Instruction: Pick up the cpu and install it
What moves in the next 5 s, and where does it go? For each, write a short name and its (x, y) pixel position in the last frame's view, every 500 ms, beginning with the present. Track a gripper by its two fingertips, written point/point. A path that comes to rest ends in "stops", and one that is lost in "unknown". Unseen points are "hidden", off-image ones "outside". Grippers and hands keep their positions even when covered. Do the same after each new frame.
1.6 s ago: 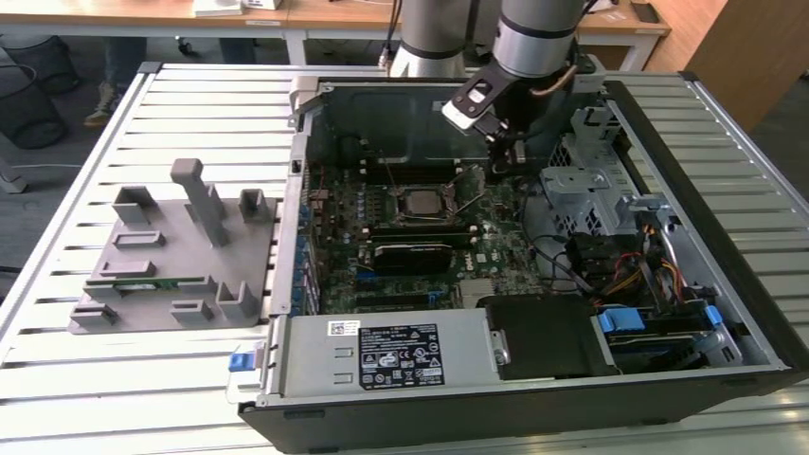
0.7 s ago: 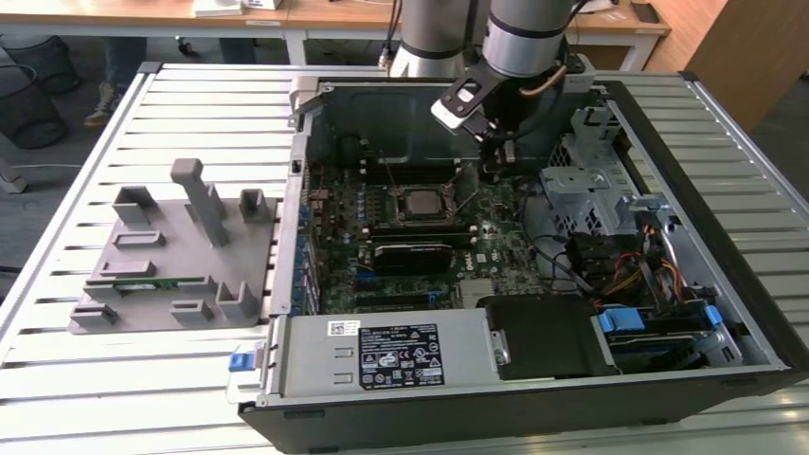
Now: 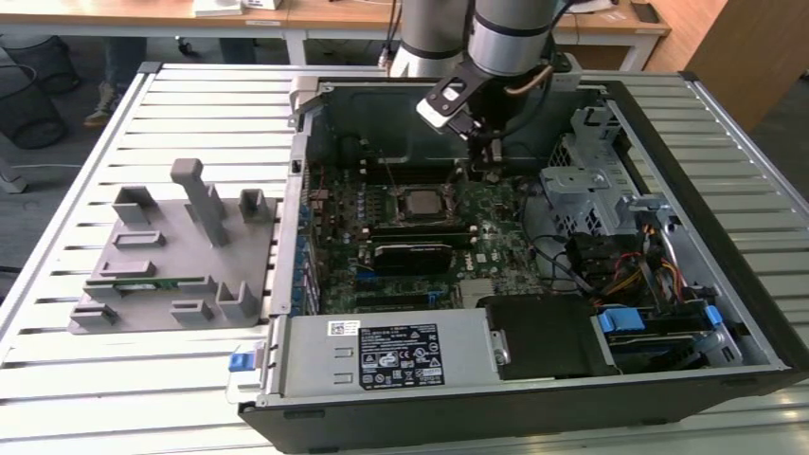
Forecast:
metal CPU socket load plate: (456, 187) (453, 186) (450, 186) (446, 187) (439, 191) (427, 200) stops
gripper: (471, 183)/(471, 182) (464, 183)/(463, 183) (460, 186)/(460, 185) (456, 188)/(456, 188) (449, 191)/(449, 191) (437, 193)/(437, 193) (430, 194)/(430, 194) (420, 195)/(420, 195) (414, 197)/(414, 196) (408, 198)/(408, 198) (407, 201)/(407, 200)

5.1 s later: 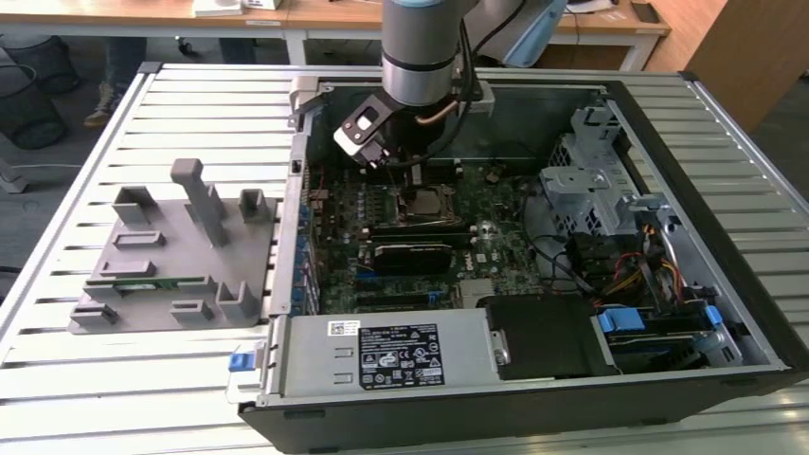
gripper: (407, 202)/(407, 201) (407, 204)/(407, 204) (406, 206)/(406, 205) (408, 206)/(408, 206) (409, 203)/(409, 202) (411, 200)/(411, 199) (417, 200)/(417, 199) (422, 200)/(421, 199) stops

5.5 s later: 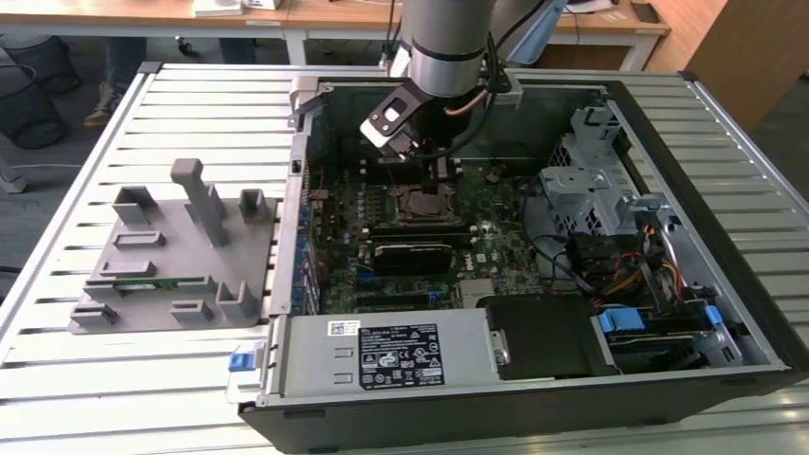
gripper: (428, 196)/(427, 196) (428, 193)/(428, 192) (429, 189)/(428, 189) (429, 183)/(429, 182) stops

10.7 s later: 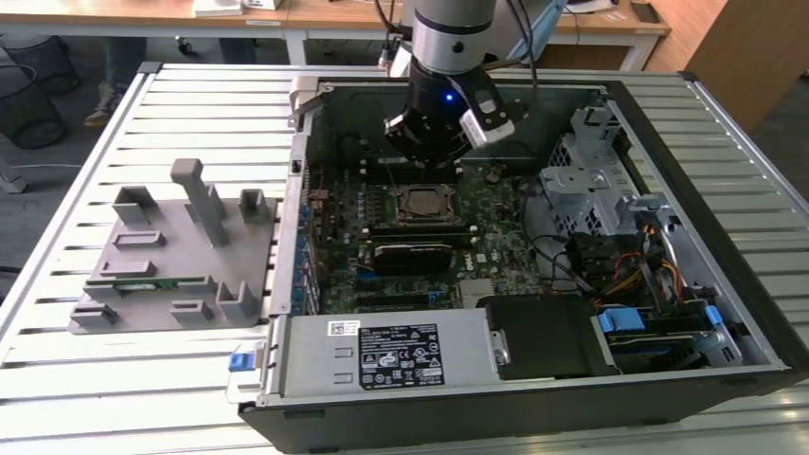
gripper: (427, 182)/(426, 182) (422, 180)/(421, 180) (410, 180)/(409, 180) (399, 180)/(399, 180) (390, 181)/(389, 181) (382, 180)/(382, 180) (380, 177)/(379, 177) (376, 174)/(376, 174) (375, 170)/(375, 170) stops

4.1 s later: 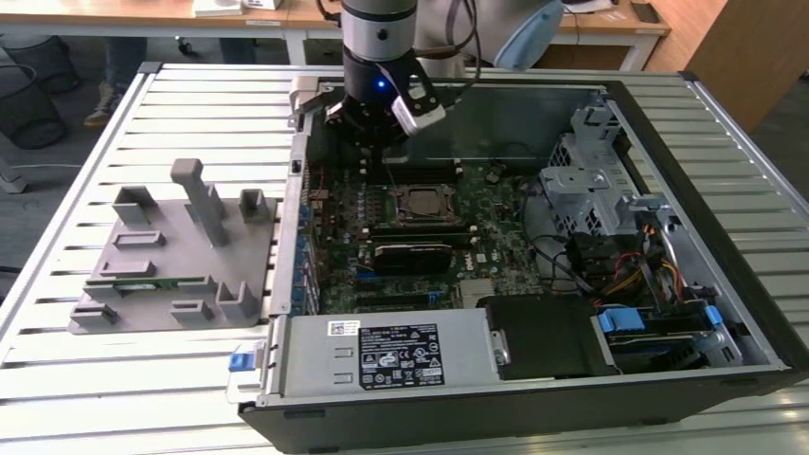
thin metal socket lever: (391, 176) (398, 176) (405, 176) (413, 177) stops
gripper: (375, 169)/(375, 169) (375, 164)/(375, 164) (378, 164)/(377, 164) (391, 163)/(390, 163) (397, 164)/(397, 164) (397, 165)/(397, 165) (403, 166)/(402, 166) (409, 167)/(409, 167) (413, 169)/(412, 169) stops

